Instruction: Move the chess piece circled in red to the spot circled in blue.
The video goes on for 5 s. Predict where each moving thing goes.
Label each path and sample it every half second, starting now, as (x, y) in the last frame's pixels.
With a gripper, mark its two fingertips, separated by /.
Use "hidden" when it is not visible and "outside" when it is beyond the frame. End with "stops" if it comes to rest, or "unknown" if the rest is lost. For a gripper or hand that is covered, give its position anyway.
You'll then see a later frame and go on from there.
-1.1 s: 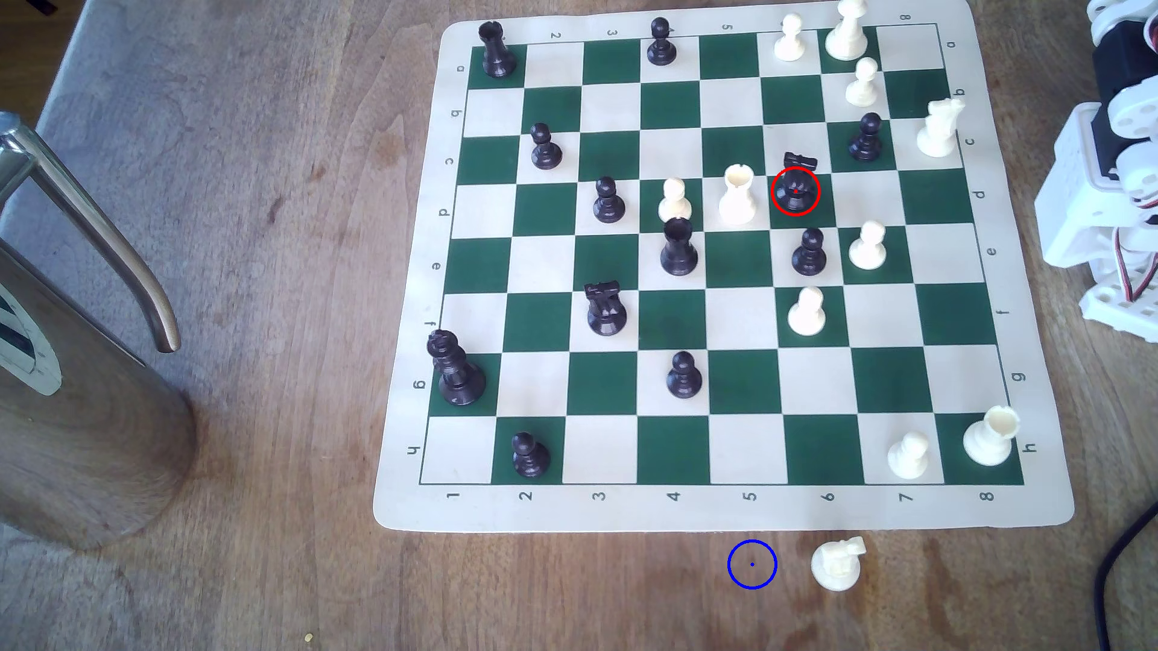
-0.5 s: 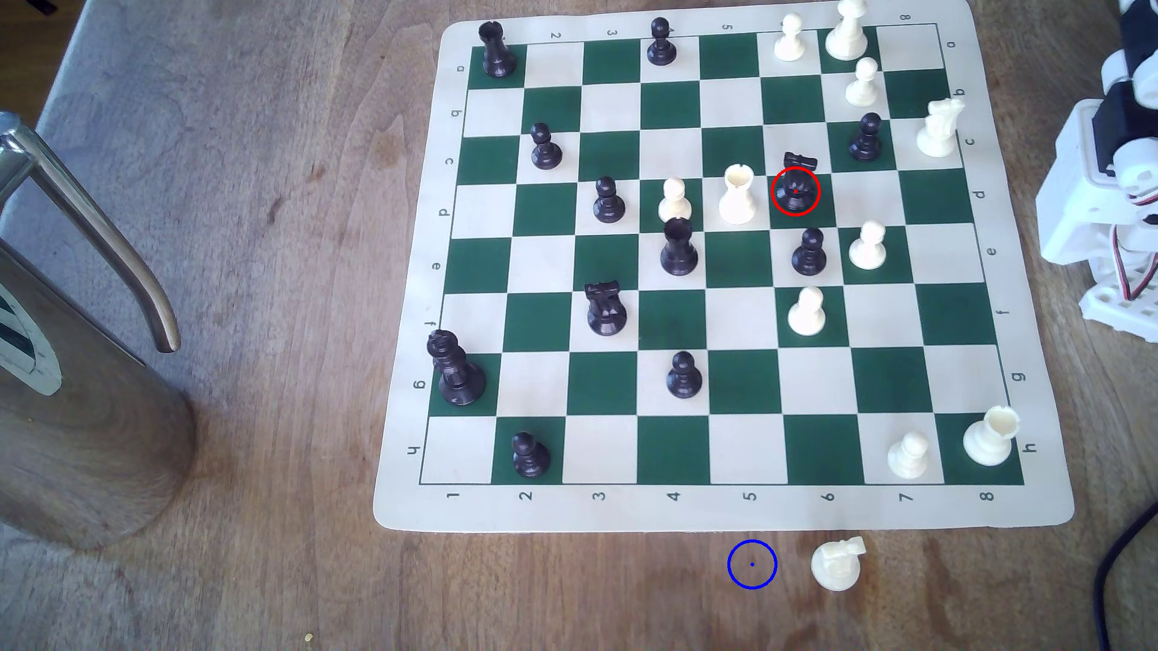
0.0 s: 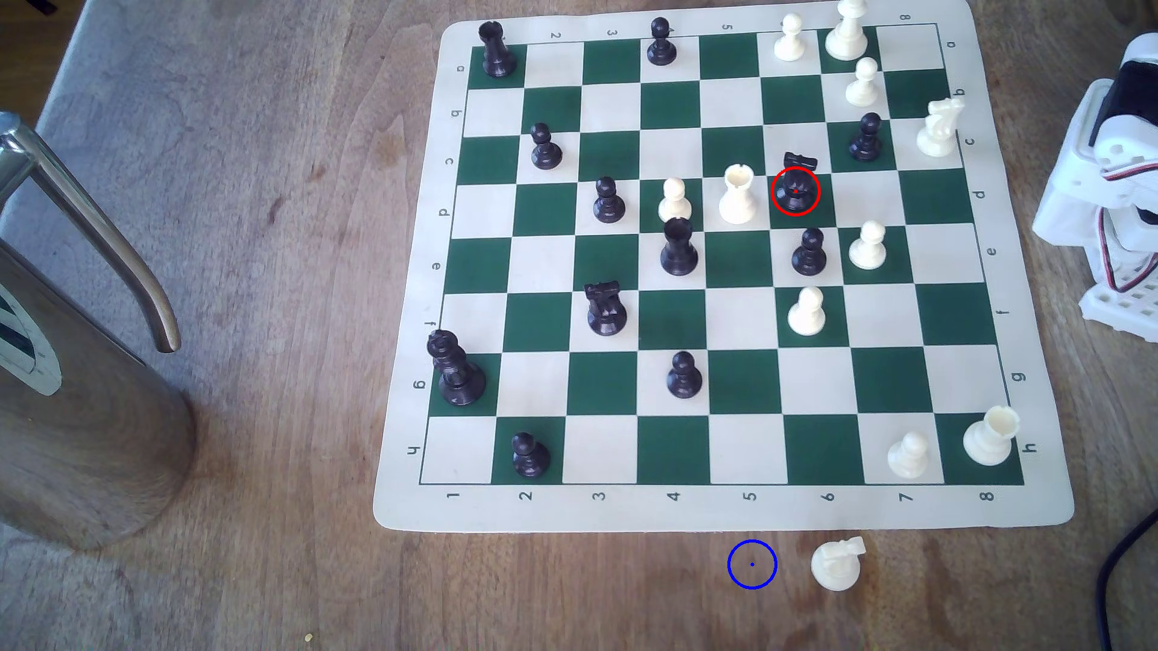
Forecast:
black knight chess piece: (796, 184) (796, 184) (796, 184) (796, 184) (796, 184) (796, 184) (796, 184) (796, 184) (808, 163) (802, 165) (774, 307)
gripper: outside outside (835, 43)/(833, 52) (818, 98)/(813, 120) (806, 125)/(802, 148) (803, 147)/(800, 172) (795, 162)/(793, 183) (789, 175)/(788, 186) (810, 168)/(809, 172) (784, 123)/(783, 127) (746, 291)/(747, 296)

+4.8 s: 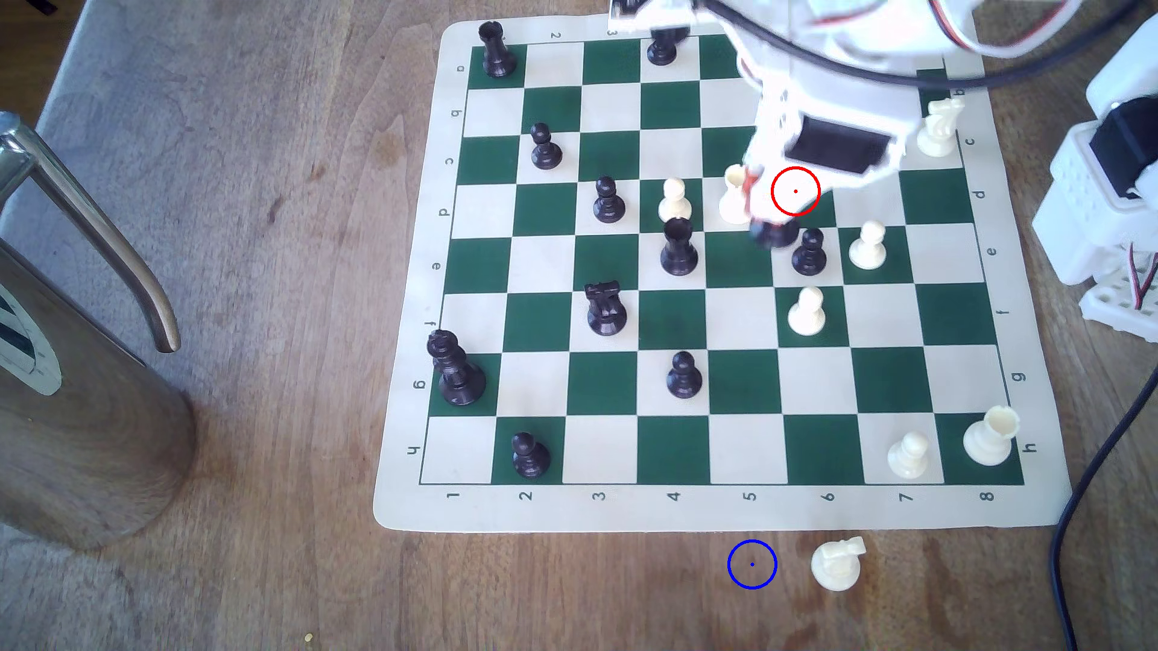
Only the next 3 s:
black knight chess piece: (774, 217) (774, 443) (715, 501) hidden hidden hidden hidden
gripper: (752, 203)/(752, 208) (752, 424)/(755, 429) (691, 496)/(693, 501) (721, 544)/(724, 550) stops

